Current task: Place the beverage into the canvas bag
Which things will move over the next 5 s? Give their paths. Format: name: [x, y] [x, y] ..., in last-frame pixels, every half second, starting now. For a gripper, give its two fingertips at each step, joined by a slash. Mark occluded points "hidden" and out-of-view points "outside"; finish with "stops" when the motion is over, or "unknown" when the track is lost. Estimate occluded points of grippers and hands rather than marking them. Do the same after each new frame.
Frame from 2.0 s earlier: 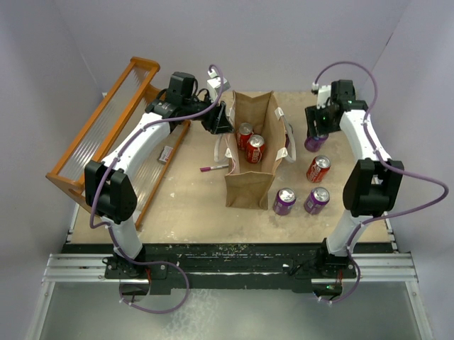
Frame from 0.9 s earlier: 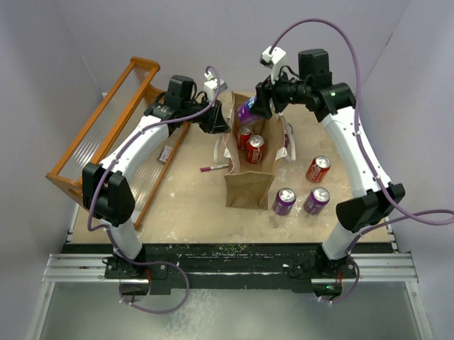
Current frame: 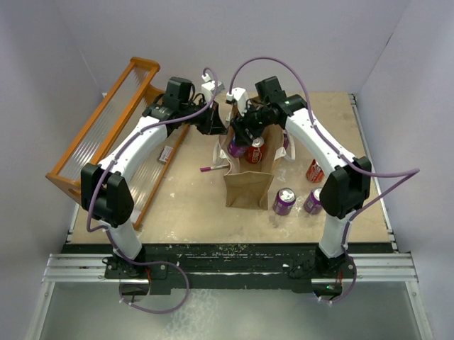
purple Fanta can: [239, 145] [240, 148] [240, 150] [240, 151] [239, 152] [238, 153] [239, 154] [240, 156] [241, 156] [246, 159] [249, 166]
robot's right gripper: [236, 143]/[243, 131] [236, 145]/[244, 133] [236, 150]/[245, 138] [233, 151]/[242, 139] [231, 153]/[239, 141] [232, 154]/[240, 142] [234, 155]/[241, 142] [237, 160]/[243, 147] [236, 158]/[242, 145] stops

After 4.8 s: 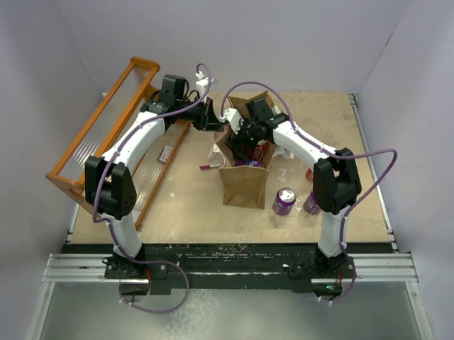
robot's left gripper: [224, 128]/[224, 128] [225, 128]/[225, 128] [225, 129]/[225, 129] [229, 135]/[229, 135] [229, 140]/[229, 140] [226, 132]/[226, 132] [223, 135]/[223, 135] [221, 138]/[221, 138] [222, 134]/[222, 134] [222, 132]/[222, 132] [220, 129]/[223, 133]
robot's right gripper: [234, 158]/[242, 142] [234, 158]/[242, 143] [239, 161]/[247, 144] [251, 181]/[256, 162] [241, 171]/[252, 157] [230, 172]/[245, 162] [221, 168]/[239, 161] [225, 165]/[231, 163] [232, 154]/[232, 154] [240, 130]/[240, 130] [238, 157]/[247, 150]

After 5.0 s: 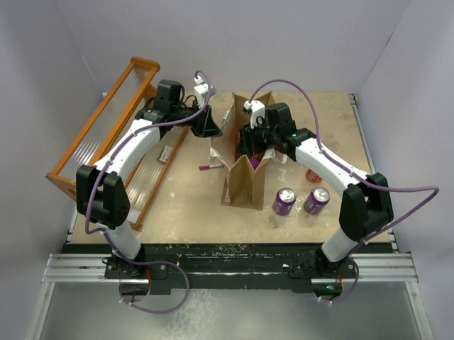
purple Fanta can: [253, 165] hidden hidden hidden [253, 168] [251, 168] [249, 170] [246, 172] [245, 171] hidden hidden
brown canvas bag: [244, 151] [245, 150] [246, 149] [248, 149] [249, 150] [250, 152] [248, 156] [248, 158] [246, 159] stops
red cola can: [244, 138] [244, 138] [244, 138] hidden [245, 136] [244, 136] [243, 137] [239, 138] [238, 139] [237, 142] [234, 142]
robot's left gripper: [221, 131]/[222, 133] [219, 115]/[225, 130] [243, 150]/[238, 169] [244, 169]/[241, 184] [240, 177]/[239, 181] [236, 196]/[236, 197] [237, 207]/[237, 207] [238, 212]/[237, 212] [236, 213]/[236, 213] [236, 200]/[236, 201] [238, 193]/[238, 193]
robot's right gripper: [237, 150]/[246, 144] [243, 172]/[249, 161] [244, 163]/[251, 155] [248, 159]/[254, 153] [251, 159]/[254, 155] [251, 160]/[255, 156] [250, 165]/[256, 160] [255, 177]/[259, 172] [246, 175]/[257, 166] [239, 177]/[254, 168] [234, 177]/[252, 169]

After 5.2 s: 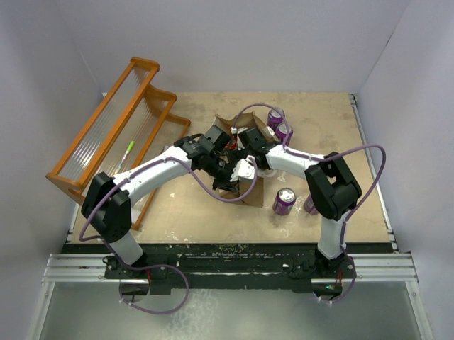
purple Fanta can: hidden hidden hidden [239, 131] [235, 109] [231, 102] [228, 99] [224, 100] stops
brown canvas bag: [243, 159] [240, 157] [238, 155] [236, 154] stops
robot's left gripper: [238, 191]/[238, 191] [234, 176]/[233, 183] [224, 137]/[228, 163] [211, 116]/[222, 137] [220, 111]/[229, 126] [230, 103]/[234, 119] [228, 103]/[233, 116] [218, 101]/[224, 117] stops
robot's right gripper: [233, 175]/[250, 168] [228, 165]/[243, 158] [237, 139]/[247, 133] [236, 128]/[247, 121] [232, 101]/[245, 95] [229, 95]/[241, 90] [224, 94]/[244, 87] [219, 92]/[238, 84] [220, 94]/[236, 88] [227, 89]/[245, 86] [224, 96]/[238, 93]

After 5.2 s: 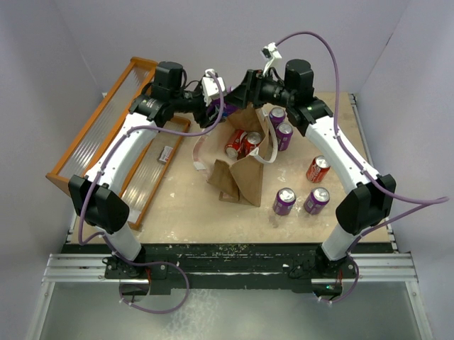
purple Fanta can: [226, 104] [228, 92] [226, 74] [220, 70] [214, 66] [213, 66] [214, 71] [218, 84] [226, 105] [231, 126] [236, 143]
robot's left gripper: [220, 100]/[225, 118] [219, 91]/[228, 114] [204, 68]/[212, 84] [206, 60]/[213, 74] [213, 62]/[218, 72] [211, 64]/[217, 76] [210, 65]/[215, 75] [210, 81]/[214, 92] [212, 89]/[216, 101] [239, 111]/[240, 127] [244, 141]/[241, 156]
robot's right gripper: [224, 98]/[236, 95] [227, 91]/[237, 90] [228, 65]/[237, 69] [226, 57]/[234, 62] [216, 56]/[224, 60] [217, 56]/[224, 60] [216, 56]/[223, 61] [236, 72]/[247, 75] [239, 82]/[253, 76] [256, 109]/[275, 97] [274, 141]/[288, 128]

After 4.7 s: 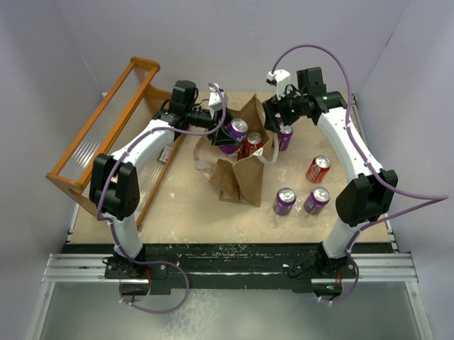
purple Fanta can: [233, 136] [237, 155] [241, 160] [247, 153] [252, 147] [250, 150] [248, 150] [248, 146] [245, 144] [243, 142] [241, 141]
robot's left gripper: [241, 128]/[240, 142] [246, 156]/[241, 172] [244, 162]/[239, 177] [254, 137]/[255, 153] [257, 139]/[258, 154] [254, 143]/[256, 158] [250, 142]/[253, 157] [250, 137]/[253, 152] [250, 132]/[254, 147] stops
robot's right gripper: [266, 126]/[282, 114] [277, 151]/[290, 138] [280, 154]/[293, 143] [279, 151]/[292, 139] [276, 144]/[289, 131] [272, 137]/[286, 125] [270, 132]/[285, 119] [257, 120]/[271, 101] [247, 131]/[259, 113] [241, 138]/[253, 124] [238, 142]/[252, 133]

